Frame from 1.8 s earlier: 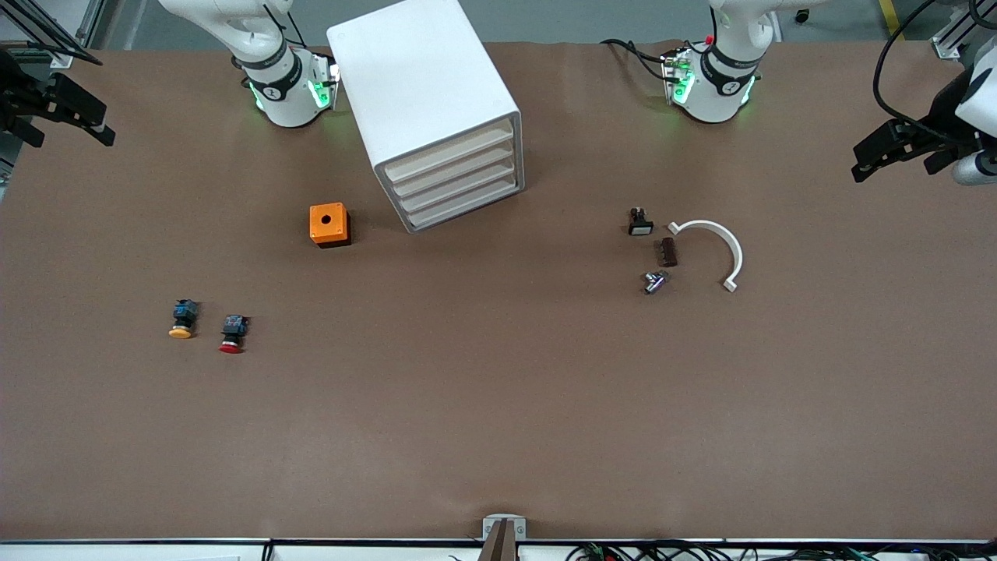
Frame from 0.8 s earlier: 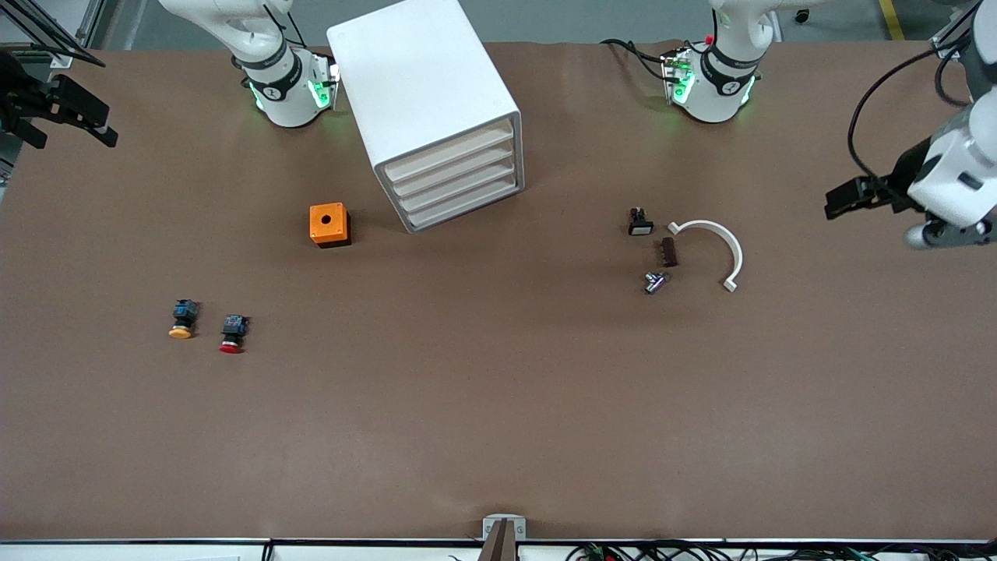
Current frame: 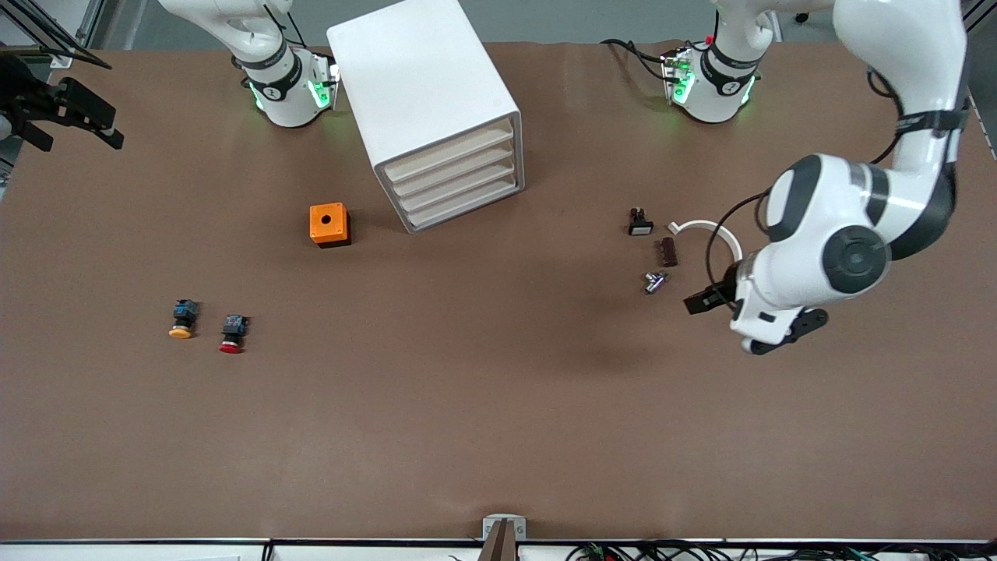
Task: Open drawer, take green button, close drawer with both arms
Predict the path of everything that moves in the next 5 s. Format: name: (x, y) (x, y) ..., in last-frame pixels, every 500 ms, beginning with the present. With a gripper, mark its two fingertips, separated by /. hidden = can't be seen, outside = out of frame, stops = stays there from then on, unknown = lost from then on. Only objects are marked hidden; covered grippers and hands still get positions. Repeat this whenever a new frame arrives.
white drawer: (439, 146) (439, 146) (439, 146) (439, 146) (439, 146) (439, 146) (439, 146) (439, 146) (439, 146) (451, 171) (464, 197)
robot's left gripper: (697, 299)/(740, 278) (619, 296)/(650, 265) (564, 266)/(576, 228) (509, 235)/(511, 196) (481, 212)/(476, 181) (478, 202)/(473, 183) (474, 198)/(469, 179) (472, 190)/(468, 175) (469, 179)/(468, 174) (481, 206)/(480, 202) (498, 237)/(497, 233)
robot's right gripper: (53, 146)/(119, 143) (56, 147)/(121, 145) (56, 148)/(122, 145) (56, 147)/(122, 145) (89, 159)/(154, 152) (103, 170)/(168, 161) (100, 170)/(166, 162) (111, 178)/(177, 168) (150, 178)/(213, 173) (245, 150)/(305, 161) (320, 151)/(367, 181)

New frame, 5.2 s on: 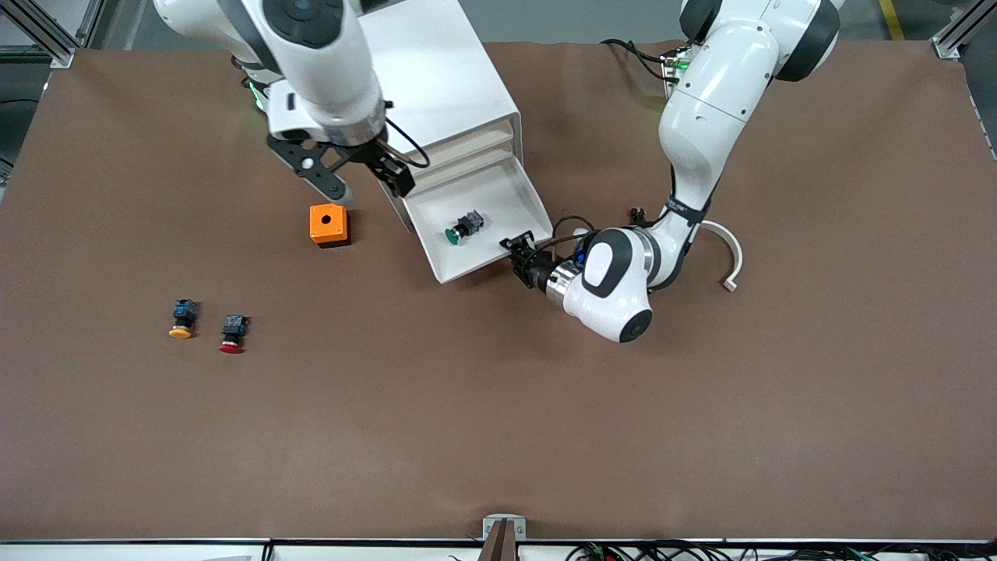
robot's left gripper: (503, 245)/(502, 241) (514, 280)/(509, 260) (532, 308)/(523, 272) (567, 334)/(557, 297) (602, 348)/(590, 306) (644, 353)/(631, 309) (658, 346)/(655, 298) (670, 350)/(673, 302) (669, 349)/(672, 300) (676, 347)/(684, 300) (684, 349)/(694, 302)
robot's right gripper: (355, 156)/(397, 190) (395, 180)/(427, 217) (414, 198)/(437, 239) (431, 208)/(455, 245) (437, 213)/(466, 246) (445, 216)/(474, 248) (450, 219)/(479, 249) (454, 218)/(483, 248) (457, 220)/(484, 248) (467, 230)/(479, 242) (456, 227)/(469, 242)

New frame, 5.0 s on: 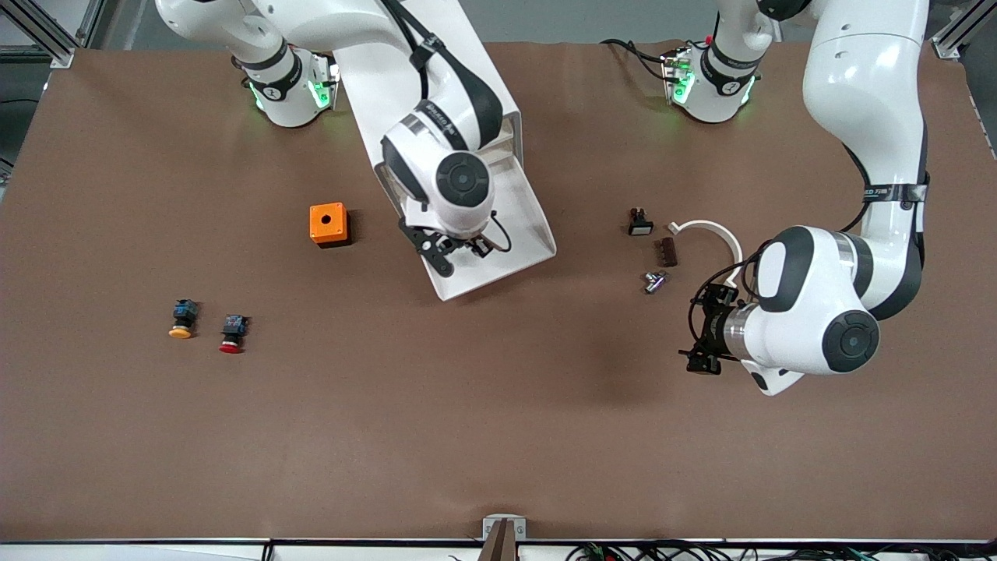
white drawer: (475, 224) (475, 224) (475, 224) (475, 224) (475, 224) (464, 204) (453, 179) (442, 155) (440, 148) stops
green push button: (458, 242) (363, 268) (271, 307) (243, 333) (254, 341) (262, 344) (273, 340) stops
robot's left gripper: (684, 349)/(694, 302) (683, 348)/(694, 302) (635, 339)/(655, 298) (553, 320)/(584, 291) (517, 287)/(552, 269) (493, 261)/(529, 246) (477, 238)/(512, 223) (463, 216)/(498, 201) (459, 206)/(493, 191) (487, 252)/(521, 232) (543, 306)/(577, 281)
robot's right gripper: (456, 227)/(469, 242) (377, 241)/(396, 253) (270, 284)/(292, 288) (237, 310)/(258, 310) (247, 324)/(267, 323) (255, 330)/(274, 329) (265, 325)/(283, 324) (266, 329)/(284, 329) (255, 324)/(286, 325) (216, 297)/(262, 298) (152, 223)/(207, 223)

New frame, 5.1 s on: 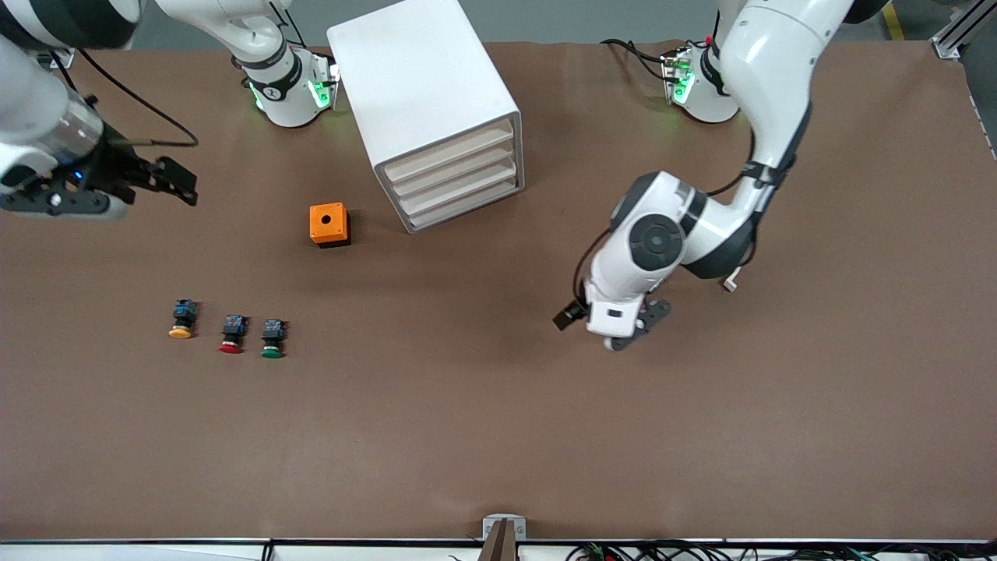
robot's left gripper: (569, 322)/(602, 296) (681, 359)/(717, 329) (805, 359)/(848, 333) (847, 326)/(899, 303) (889, 279)/(959, 268) (892, 213)/(970, 205) (869, 207)/(942, 201) (869, 199)/(942, 194) (851, 188)/(921, 188) (835, 178)/(903, 179) (837, 179)/(904, 179)
robot's right gripper: (134, 197)/(191, 198) (68, 167)/(128, 168) (44, 162)/(106, 161) (33, 159)/(98, 157) (36, 161)/(101, 159) (25, 160)/(90, 161) (28, 167)/(96, 166) (46, 171)/(112, 169) (51, 173)/(118, 170) (52, 173)/(118, 169) (64, 159)/(127, 155)

